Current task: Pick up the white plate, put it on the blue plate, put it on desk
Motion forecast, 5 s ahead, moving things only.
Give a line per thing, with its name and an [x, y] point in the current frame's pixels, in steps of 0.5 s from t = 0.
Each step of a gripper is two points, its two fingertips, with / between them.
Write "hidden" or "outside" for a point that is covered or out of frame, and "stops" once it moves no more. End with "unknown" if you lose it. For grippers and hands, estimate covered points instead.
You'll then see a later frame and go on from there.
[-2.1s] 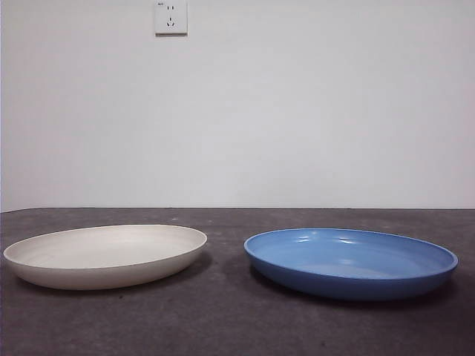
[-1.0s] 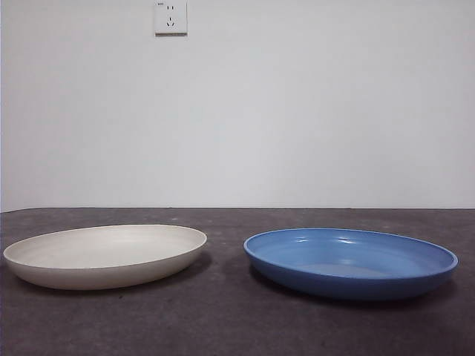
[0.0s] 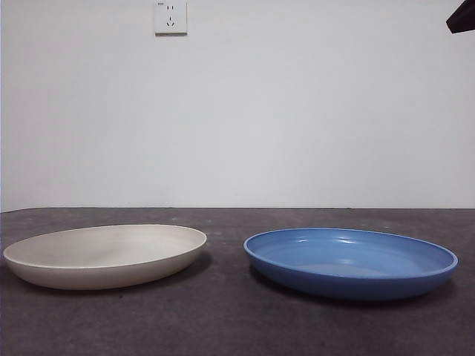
white plate: [105, 257] [105, 257] [105, 257] [105, 257] [105, 257] [105, 257] [105, 257] [105, 257] [105, 257] [105, 257] [114, 253]
left gripper: outside [51, 31]/[56, 20] [48, 51]/[61, 25] [28, 87]/[67, 6] [5, 115]/[70, 30] [0, 188]/[65, 132] [4, 238]/[76, 198] [15, 245]/[84, 203] [16, 251]/[87, 215] [23, 248]/[77, 229] [37, 248]/[60, 244]
right gripper: [447, 22]/[452, 33] [444, 1]/[451, 9] [450, 7]/[455, 11] [465, 32]/[470, 39] [461, 30]/[466, 37] stops

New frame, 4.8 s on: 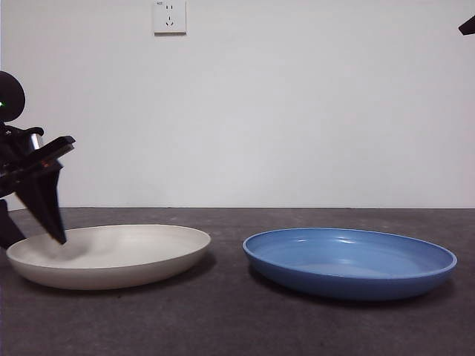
white plate: [108, 257] [123, 246] [160, 181] [261, 165] [327, 198] [351, 221] [353, 239] [343, 246] [341, 251] stops
left gripper: [31, 248]/[64, 243] [47, 246]/[56, 243] [84, 176]/[92, 172] [174, 165]/[182, 160] [233, 195]/[240, 191] [256, 213]/[264, 209] [259, 229]/[266, 226] [249, 231]/[288, 218] [246, 195]/[303, 164] [232, 129]/[289, 91] [206, 7]/[261, 0]

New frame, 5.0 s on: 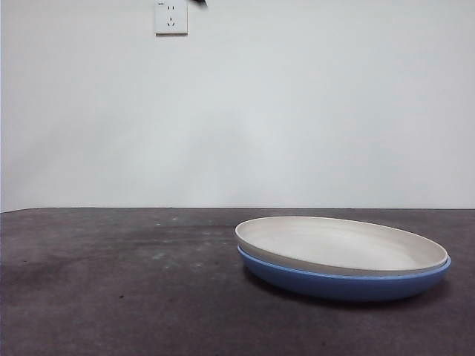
white plate: [341, 251] [341, 251] [341, 251] [341, 251] [341, 251] [341, 251] [340, 251] [337, 246] [333, 222] [273, 195] [223, 217]
blue plate: [344, 264] [344, 264] [344, 264] [344, 264] [344, 264] [344, 264] [343, 264] [340, 260] [335, 236] [275, 209] [226, 232]
right gripper: outside outside outside [419, 112]/[473, 155] [392, 178]/[462, 220] [377, 210]/[446, 252] [377, 226]/[437, 260] [402, 244]/[424, 248] [403, 227]/[418, 228] [347, 198]/[359, 198] [307, 218]/[319, 219]

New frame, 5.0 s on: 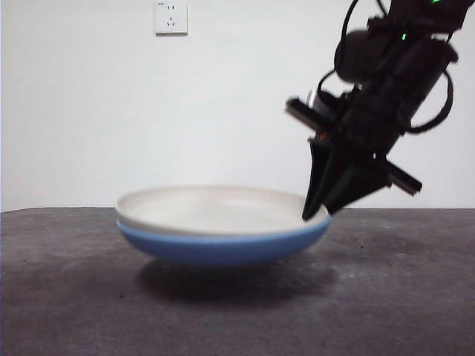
white plate: [221, 218] [228, 238] [232, 250] stops
blue plate: [224, 233] [230, 252] [234, 265] stops
right gripper: [306, 219]/[318, 220] [295, 224]/[328, 238] [287, 191]/[342, 221] [315, 69]/[382, 115] outside outside outside outside outside outside outside

